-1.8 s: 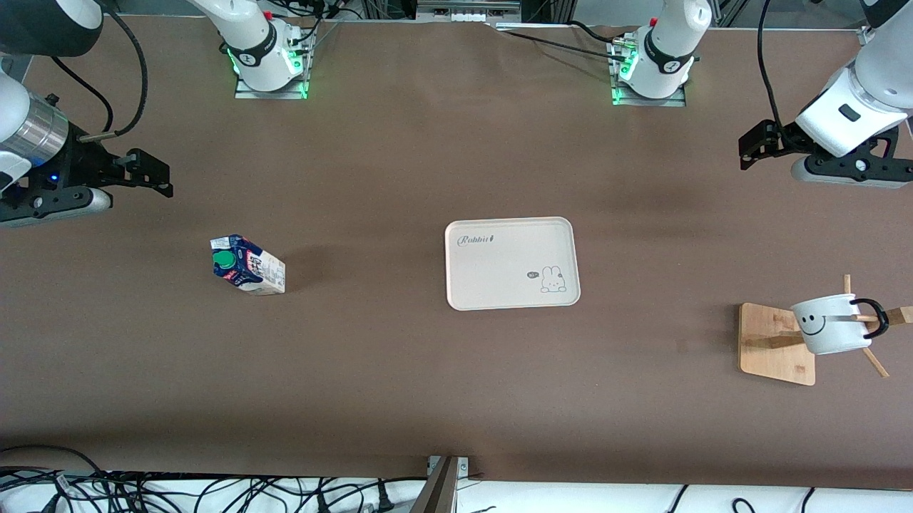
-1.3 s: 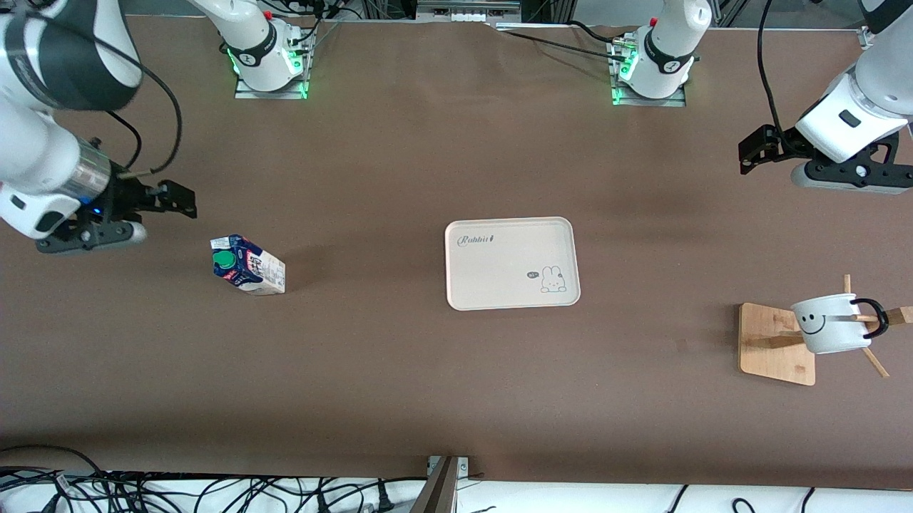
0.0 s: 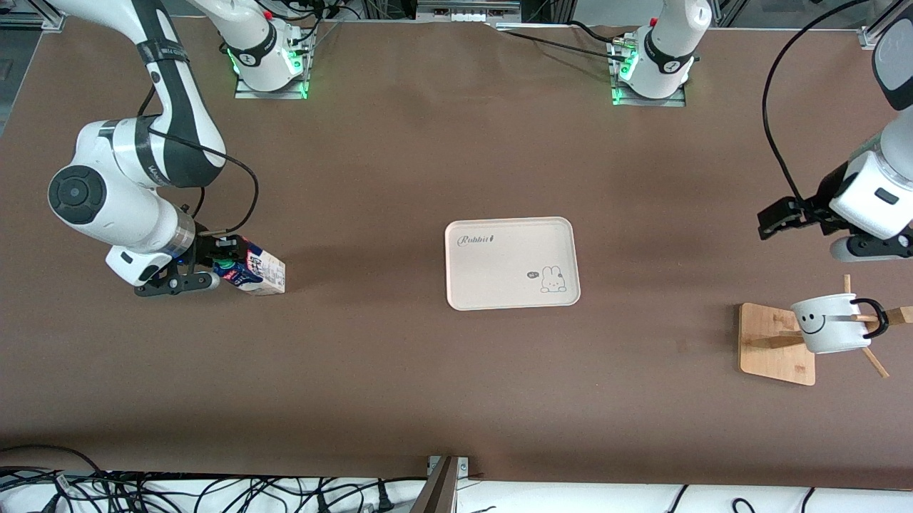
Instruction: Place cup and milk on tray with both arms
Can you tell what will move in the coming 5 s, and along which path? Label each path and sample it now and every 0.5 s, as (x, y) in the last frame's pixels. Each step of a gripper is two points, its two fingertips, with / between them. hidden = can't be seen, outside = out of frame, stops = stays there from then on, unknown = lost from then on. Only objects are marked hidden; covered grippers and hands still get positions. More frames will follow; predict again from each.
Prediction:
blue and white milk carton: (250, 265) (253, 268) (277, 271) (342, 259) (414, 245) (456, 242) (465, 243) stops
white smiley mug: (835, 323) (835, 323) (835, 323) (835, 323) (835, 323) (836, 329) (834, 332) (828, 332) (802, 330) (769, 292) (757, 233)
robot's left gripper: (762, 233)/(819, 229) (790, 265)/(826, 251) (806, 280)/(816, 259) (802, 316)/(805, 296) (810, 324)/(814, 308) (809, 324)/(811, 318) (811, 325)/(812, 323) (804, 324)/(805, 322) (772, 318)/(774, 317) (744, 277)/(747, 278) (739, 207)/(743, 208)
robot's right gripper: (209, 263)/(241, 259) (214, 263)/(239, 259) (236, 257)/(262, 253) (320, 236)/(345, 233) (393, 220)/(417, 218) (433, 218)/(457, 217) (444, 224)/(467, 222) (449, 229)/(472, 227) (444, 236)/(486, 235) (408, 247)/(454, 252) (227, 256)/(275, 265)

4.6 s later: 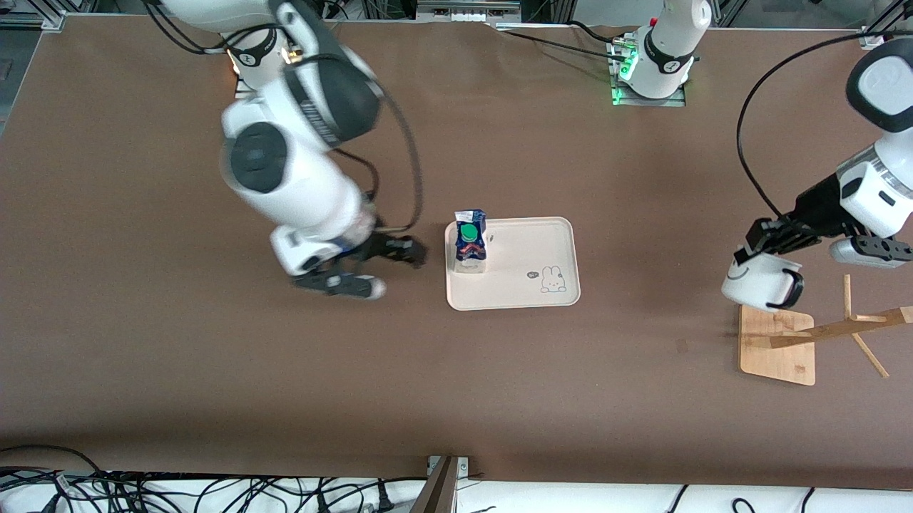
white smiley mug: (762, 282) (750, 223) (673, 217) (599, 226) (558, 238) stops
robot's left gripper: (737, 259)/(741, 259) (737, 190)/(740, 192) (657, 194)/(661, 195) (576, 215)/(580, 215) (535, 237)/(539, 236) (526, 240)/(540, 235) (523, 250)/(560, 239) (585, 244)/(632, 246) (673, 220)/(726, 230) (756, 186)/(812, 194) (766, 173)/(824, 180)
robot's right gripper: (368, 257)/(415, 264) (202, 243)/(251, 251) (121, 181)/(173, 187) (98, 175)/(152, 177) (94, 178)/(150, 180) (90, 178)/(147, 180) stops

